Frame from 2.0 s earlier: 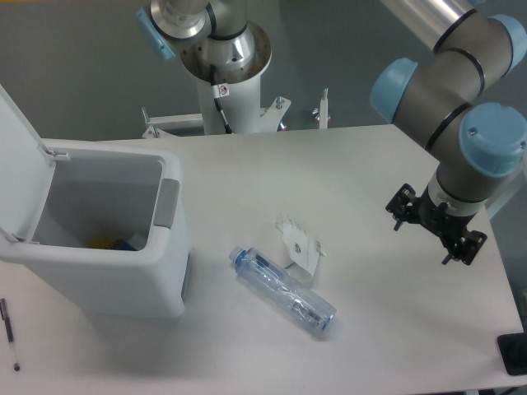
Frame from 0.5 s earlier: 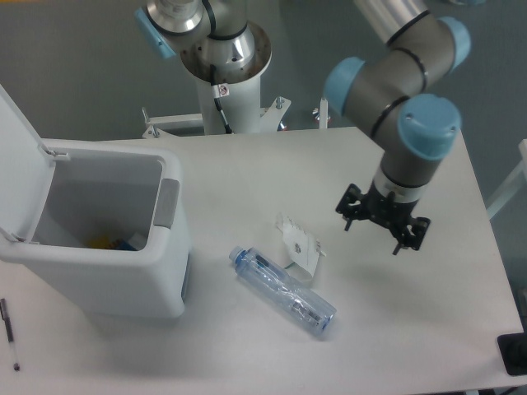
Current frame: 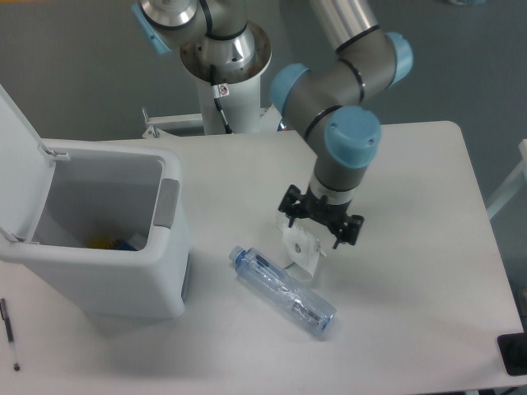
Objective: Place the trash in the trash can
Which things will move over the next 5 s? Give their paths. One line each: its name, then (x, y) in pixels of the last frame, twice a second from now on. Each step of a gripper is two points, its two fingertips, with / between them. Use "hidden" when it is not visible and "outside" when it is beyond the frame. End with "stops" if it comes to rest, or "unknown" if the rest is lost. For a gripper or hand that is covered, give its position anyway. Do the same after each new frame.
white paper wrapper: (301, 246) (301, 246) (301, 246) (297, 253) (302, 251) (307, 256) (311, 270) (307, 282) (257, 264) (191, 233) (133, 208)
gripper: (335, 243)/(294, 223) (308, 245)/(269, 225) (305, 255)/(278, 245) (296, 251)/(291, 250) (300, 250)/(296, 248) (317, 251)/(313, 250) (323, 263)/(318, 262) (323, 278)/(318, 277) (297, 280)/(292, 279) (246, 238)/(240, 236) (150, 200)/(141, 196)

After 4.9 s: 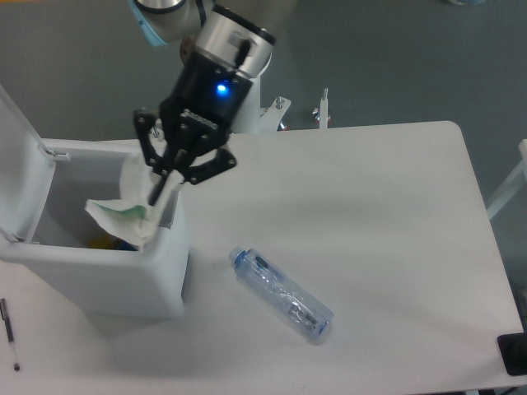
white paper wrapper: (133, 206) (133, 224) (134, 235) stops
gripper: (157, 204)/(149, 201) (147, 205)/(114, 190) (160, 211)/(110, 188) (217, 253)/(155, 232) (304, 268)/(250, 260) (355, 282)/(309, 289) (354, 285)/(309, 298) (355, 300)/(314, 322) (355, 303)/(315, 326) (345, 305)/(306, 330) (339, 305)/(300, 328)

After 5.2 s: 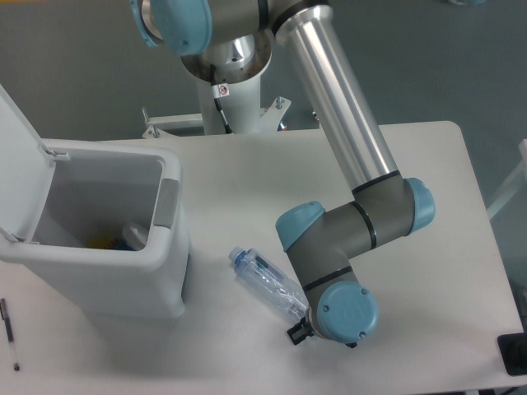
clear plastic bottle: (283, 295) (283, 289) (290, 276) (287, 274) (291, 278) (297, 286) (289, 277) (261, 246) (221, 224) (145, 230) (124, 237)
gripper: (337, 306)/(301, 328) (334, 308)/(307, 325) (329, 310)/(307, 324) (326, 310)/(307, 322) (331, 315)/(311, 326) (343, 323)/(320, 333) (358, 319)/(333, 327) (329, 277)/(299, 275) (292, 239)/(256, 230) (176, 249)/(137, 236) (148, 257)/(110, 243)

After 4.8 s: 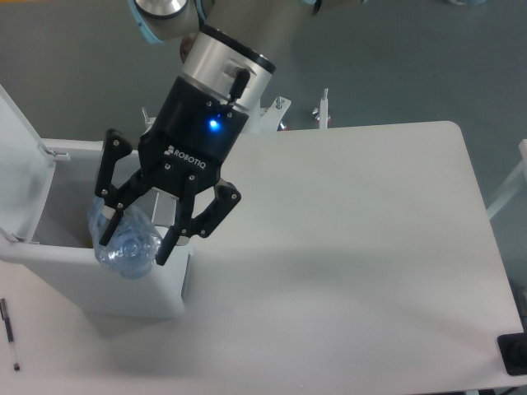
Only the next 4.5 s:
clear plastic bottle: (125, 238) (122, 236) (93, 244) (84, 242) stops
gripper: (150, 259)/(112, 246) (149, 257)/(105, 240) (163, 252)/(90, 220) (229, 257)/(157, 229) (346, 273)/(281, 255) (416, 277)/(356, 270) (442, 268)/(385, 258) (434, 253)/(383, 232) (432, 240)/(390, 212) (438, 235)/(397, 205)

